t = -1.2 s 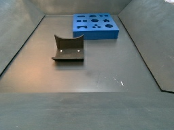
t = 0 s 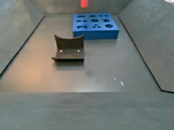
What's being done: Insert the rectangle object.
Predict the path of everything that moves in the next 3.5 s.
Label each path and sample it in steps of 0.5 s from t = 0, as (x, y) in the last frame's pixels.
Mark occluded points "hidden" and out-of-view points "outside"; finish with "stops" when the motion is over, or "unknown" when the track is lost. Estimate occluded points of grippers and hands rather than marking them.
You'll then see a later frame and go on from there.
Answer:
red rectangular peg: (85, 3) (83, 5) (80, 6) (80, 8) (81, 8) (82, 8) (85, 9) (86, 9)
blue board with shaped holes: (95, 26) (95, 26) (95, 26) (95, 26) (95, 26) (96, 26) (98, 27) (99, 27)

